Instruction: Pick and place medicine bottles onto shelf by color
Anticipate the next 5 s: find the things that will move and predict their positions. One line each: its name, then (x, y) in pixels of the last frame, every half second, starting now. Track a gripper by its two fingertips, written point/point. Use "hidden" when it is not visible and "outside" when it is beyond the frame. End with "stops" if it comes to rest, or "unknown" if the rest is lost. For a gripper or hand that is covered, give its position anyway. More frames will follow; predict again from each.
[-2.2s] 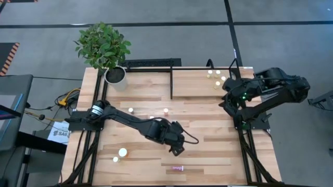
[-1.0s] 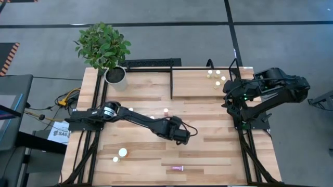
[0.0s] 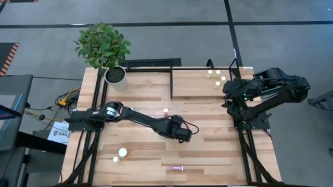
robot's left gripper: (175, 128)/(182, 131) (176, 129)/(181, 131) (182, 130)/(185, 132) (195, 109)/(198, 111) (190, 87)/(192, 89) (188, 78)/(188, 81) (192, 86)/(192, 90) (189, 106)/(190, 110) (188, 109)/(188, 112) (187, 109)/(188, 112) (186, 105)/(189, 111)
robot's right gripper: (222, 107)/(224, 99) (222, 107)/(224, 99) (222, 107)/(224, 99) (228, 104)/(229, 96) (226, 92)/(229, 84) (223, 89)/(227, 81) (223, 81)/(229, 74) (224, 88)/(229, 82) stops

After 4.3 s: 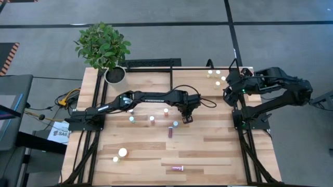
robot's left gripper: (187, 109)/(188, 112) (187, 106)/(189, 112) (184, 101)/(188, 108) (167, 107)/(171, 115) (163, 114)/(168, 122) (163, 115)/(168, 123) (158, 114)/(163, 122) (152, 114)/(158, 122) stops
robot's right gripper: (224, 90)/(228, 83) (224, 90)/(228, 83) (224, 90)/(228, 83) (213, 99)/(217, 93) (199, 108)/(203, 103) (190, 112)/(194, 107) (186, 112)/(190, 107) (185, 114)/(189, 109) (184, 114)/(188, 109) (182, 113)/(187, 108) (182, 112)/(186, 107)

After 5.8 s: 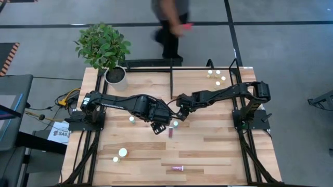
purple medicine bottle with white cap: hidden (194, 113) hidden hidden hidden hidden (203, 101) (203, 110) (196, 108) stops
robot's left gripper: (152, 111)/(158, 120) (152, 111)/(158, 119) (153, 111)/(158, 119) (153, 110)/(158, 118) (153, 109)/(158, 118) (154, 106)/(158, 115) (164, 98)/(168, 108) (187, 100)/(186, 110) (193, 99)/(191, 108) (193, 101)/(192, 107) (193, 103)/(192, 106)
robot's right gripper: (182, 112)/(186, 108) (185, 112)/(189, 106) (199, 117)/(200, 110) (198, 118)/(197, 112) (195, 117)/(195, 112) (202, 114)/(203, 110) (206, 106)/(206, 102) (204, 114)/(206, 113) (196, 110)/(197, 111) (192, 110)/(194, 110) (193, 111)/(194, 111)

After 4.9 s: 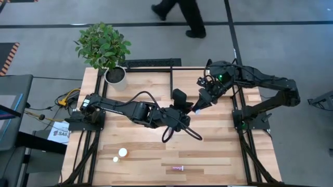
purple medicine bottle with white cap: (194, 109) (194, 109) (194, 103) (195, 98) (195, 94) (196, 91) (196, 91) (196, 92) (199, 86) hidden hidden
robot's left gripper: (193, 103)/(192, 106) (192, 103)/(192, 106) (192, 100)/(192, 104) (193, 98)/(194, 101) (194, 93)/(195, 96) (195, 91)/(195, 94) (194, 91)/(195, 94) (194, 90)/(195, 94) (190, 83)/(194, 92) (167, 76)/(171, 85) (154, 70)/(158, 78)
robot's right gripper: (193, 111)/(194, 111) (194, 112)/(194, 110) (208, 97)/(206, 91) (207, 101)/(204, 90) (200, 98)/(197, 87) (196, 98)/(195, 87) (195, 96)/(194, 89) (195, 95)/(194, 90) (199, 91)/(198, 86) (200, 76)/(201, 72) (198, 74)/(200, 71)

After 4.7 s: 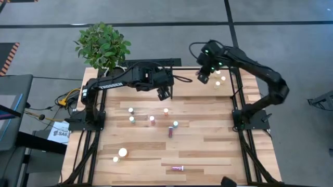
robot's left gripper: (160, 74)/(164, 83) (153, 67)/(157, 76) (155, 62)/(160, 70) (155, 60)/(160, 67) (155, 60)/(160, 67) (155, 60)/(160, 68) (155, 75)/(159, 83) (155, 95)/(159, 102) (154, 120)/(160, 127) (141, 126)/(148, 132) (130, 134)/(136, 142)
robot's right gripper: (198, 74)/(200, 71) (197, 75)/(199, 73) (200, 75)/(203, 72) (201, 74)/(203, 72) (199, 75)/(202, 72) (197, 70)/(201, 65) (199, 65)/(204, 59) (207, 77)/(211, 71) (206, 94)/(208, 86) (186, 104)/(187, 95) (183, 120)/(182, 112)

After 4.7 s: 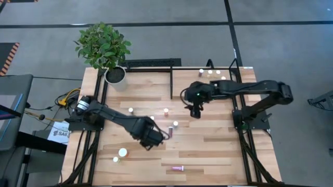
robot's left gripper: (136, 132)/(142, 139) (124, 134)/(131, 141) (122, 135)/(129, 142) (121, 135)/(128, 141) (122, 134)/(129, 140) (121, 132)/(128, 139) (123, 127)/(130, 134) (125, 114)/(131, 121) (129, 103)/(136, 109) (129, 100)/(136, 105) (130, 100)/(137, 105)
robot's right gripper: (185, 109)/(185, 101) (178, 125)/(178, 117) (176, 128)/(176, 120) (175, 127)/(175, 119) (175, 127)/(175, 121) (176, 124)/(177, 120) (182, 99)/(183, 95) (190, 79)/(192, 76) (191, 74)/(194, 71) (191, 75)/(193, 72) (192, 76)/(194, 73)

